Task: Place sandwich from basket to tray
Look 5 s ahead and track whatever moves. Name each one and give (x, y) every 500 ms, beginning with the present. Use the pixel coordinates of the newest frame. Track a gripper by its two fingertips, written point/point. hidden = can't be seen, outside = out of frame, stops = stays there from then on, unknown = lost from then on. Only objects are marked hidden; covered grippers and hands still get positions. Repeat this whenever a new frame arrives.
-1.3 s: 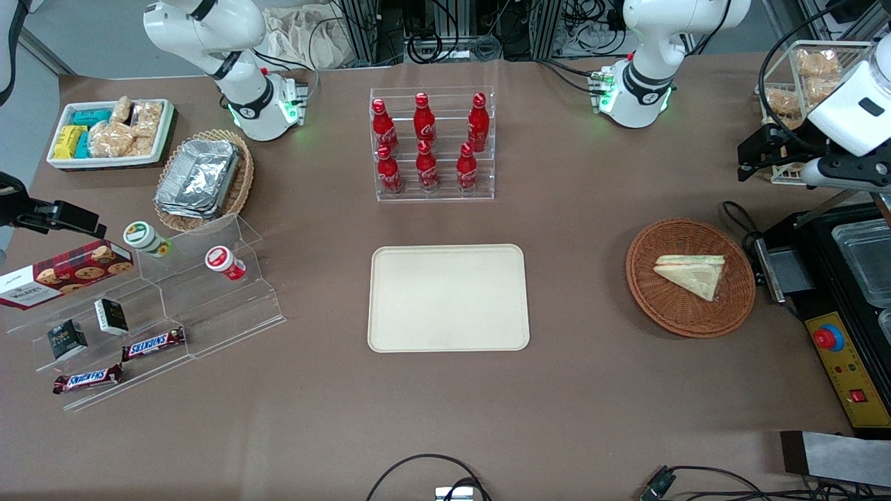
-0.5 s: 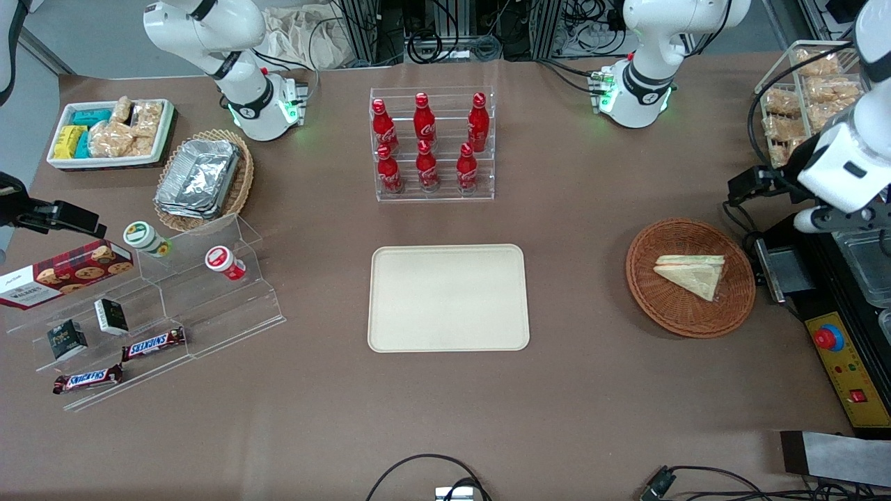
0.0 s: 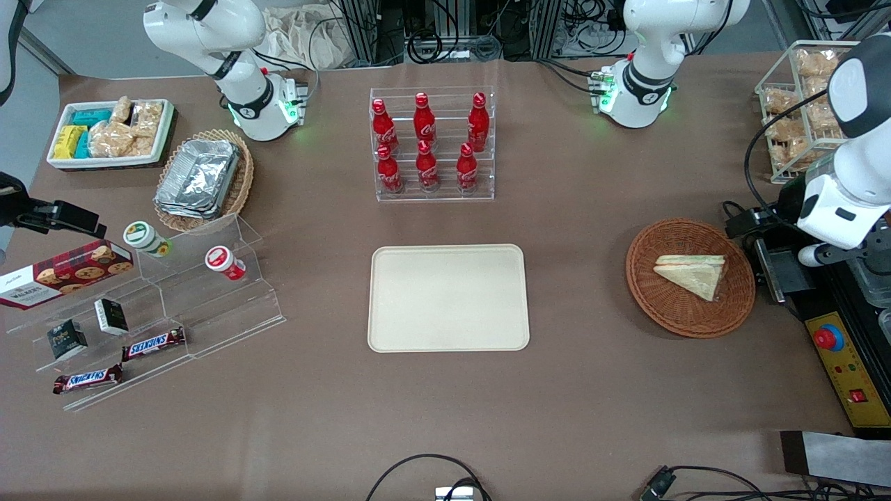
wrapped triangular sandwich: (693, 274) (693, 274) (693, 274) (693, 274) (693, 274) (692, 273) (690, 272) (685, 265) (666, 257) (633, 252) (600, 248)
gripper: (730, 233)/(777, 221) (724, 248)/(759, 228) (725, 262)/(749, 238) (710, 275)/(728, 250) (705, 280)/(722, 255) (701, 280)/(712, 262) (703, 275)/(707, 270) (701, 267)/(704, 263) (690, 257)/(696, 254) (644, 252)/(651, 250) (607, 243)/(614, 242)

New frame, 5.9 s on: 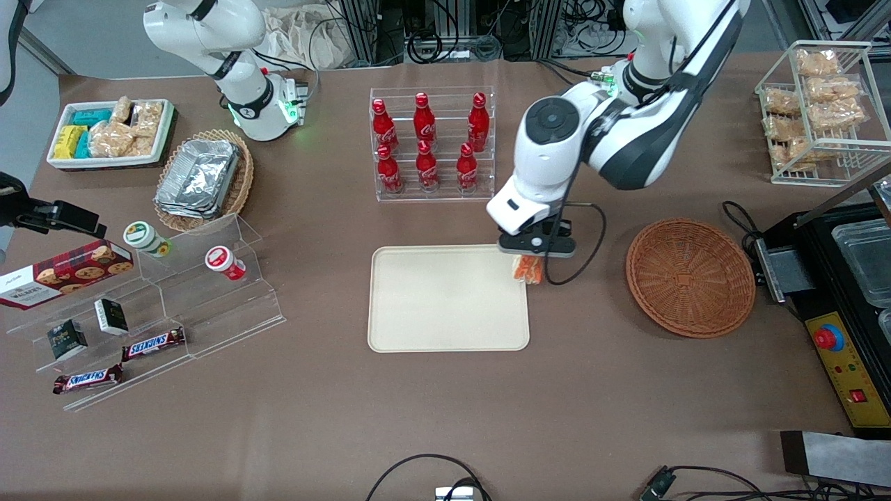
wrapped triangular sandwich: (526, 259) (505, 265) hidden hidden hidden hidden hidden hidden (501, 281) stops
gripper: (527, 249)/(534, 249) (508, 258)/(514, 259) (492, 265)/(499, 266) (491, 266)/(497, 267) (491, 274)/(498, 275) (497, 282)/(505, 283) (485, 281)/(516, 284) (485, 297)/(525, 297) (508, 311)/(553, 304) (555, 326)/(601, 313) (607, 326)/(657, 316)

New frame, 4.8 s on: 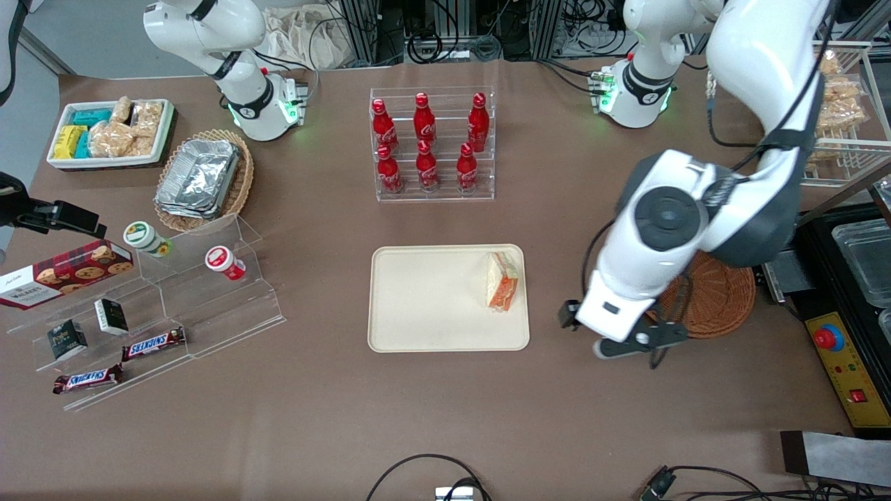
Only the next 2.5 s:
gripper: (573, 327)/(622, 316) (650, 311)/(704, 305) (695, 275)/(754, 272) (752, 230)/(816, 231) (771, 195)/(838, 201) (768, 187)/(836, 194)

